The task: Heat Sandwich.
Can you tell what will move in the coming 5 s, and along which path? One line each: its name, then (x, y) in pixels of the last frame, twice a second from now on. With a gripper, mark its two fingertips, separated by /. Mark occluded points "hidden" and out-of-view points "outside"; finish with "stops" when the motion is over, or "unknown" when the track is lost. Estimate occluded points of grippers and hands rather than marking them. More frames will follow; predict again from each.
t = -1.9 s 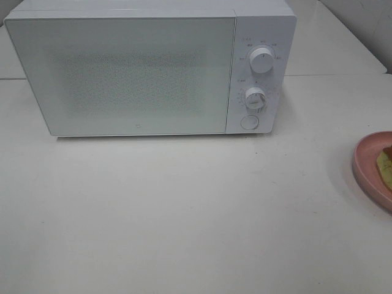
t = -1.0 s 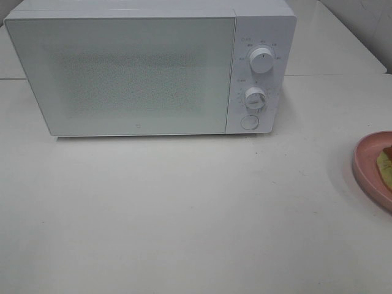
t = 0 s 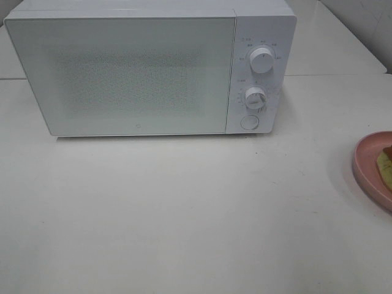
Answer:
black robot gripper: outside outside outside outside (340, 65)/(345, 68) (311, 92)/(316, 94) (276, 128)/(281, 130) (269, 144)/(274, 146) (272, 145)/(276, 147) (277, 148)/(280, 151) (285, 152)/(287, 156)

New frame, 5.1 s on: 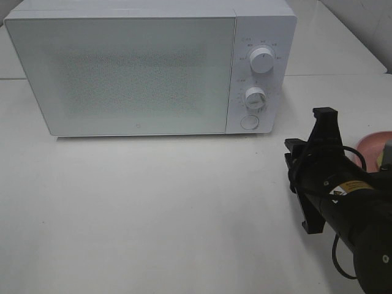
white microwave door: (127, 76) (127, 76) (127, 76) (127, 76) (127, 76) (127, 76) (127, 76) (125, 84) (118, 104) (83, 130) (66, 142)
black robot gripper: (287, 153)/(288, 157) (287, 151)/(288, 155) (284, 136)/(286, 141) (268, 132)/(269, 136) (253, 130)/(254, 134) (251, 124)/(252, 128) (249, 121)/(250, 125) (247, 121)/(248, 124) (244, 119)/(246, 123) stops

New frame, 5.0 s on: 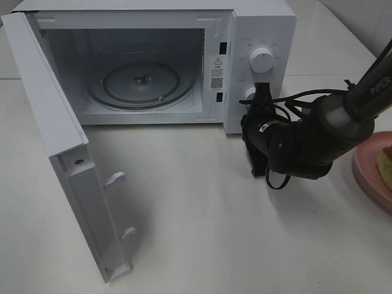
black robot gripper: (244, 119)/(245, 123) (243, 120)/(245, 124) (245, 131)/(246, 135) (247, 148)/(248, 152) (240, 174)/(241, 177) (221, 184)/(223, 187) (248, 179)/(250, 182) (276, 171)/(279, 172) (302, 164)/(312, 161) (332, 160)/(358, 150) (351, 157)/(383, 146)

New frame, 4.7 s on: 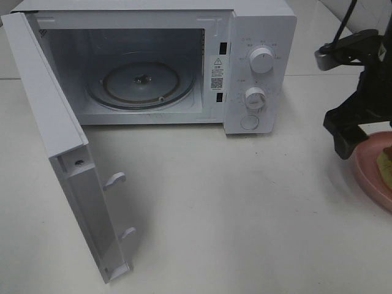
black robot gripper: (344, 159)/(377, 146) (357, 156)/(387, 147) (356, 165)/(390, 156) (345, 181)/(386, 172) (338, 195)/(383, 185) (347, 195)/(377, 188) (366, 190)/(372, 187) (371, 192)/(377, 188) (381, 192)/(385, 188) (390, 192)/(391, 188) (391, 192)/(391, 188)

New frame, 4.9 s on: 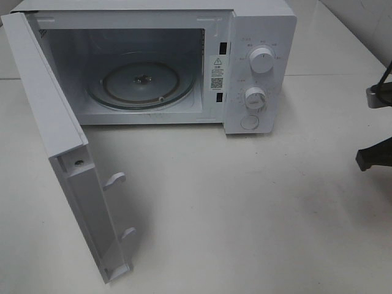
pink plate with sandwich: hidden hidden (390, 186) (380, 197) (346, 193) (308, 187) (268, 182) (254, 174) (247, 165) (240, 156) (240, 144)
black robot gripper: (391, 190)/(391, 187) (391, 198)/(391, 193) (391, 209)/(391, 202) (383, 224)/(385, 215) (357, 227)/(358, 219) (325, 224)/(326, 215) (295, 218)/(296, 209) (287, 208)/(289, 199) (285, 197)/(287, 189) (283, 186)/(285, 178) (284, 172)/(285, 164)

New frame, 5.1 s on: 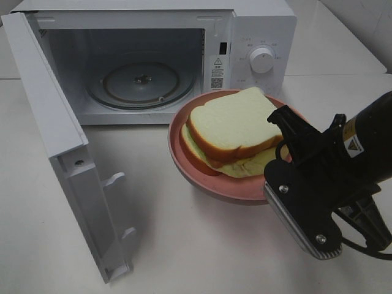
pink plate with sandwich: (239, 143) (206, 136) (179, 127) (162, 114) (147, 100) (148, 88) (151, 84) (151, 79) (151, 77) (151, 79) (151, 81)
black robot gripper: (284, 170)/(285, 162) (242, 157)/(243, 150) (206, 144)/(208, 137) (184, 130)/(186, 124) (164, 115)/(165, 108) (159, 103)/(160, 97) (159, 99)/(160, 93) (159, 95)/(159, 89) (159, 93)/(159, 86) (159, 101)/(159, 85) (160, 110)/(160, 84)

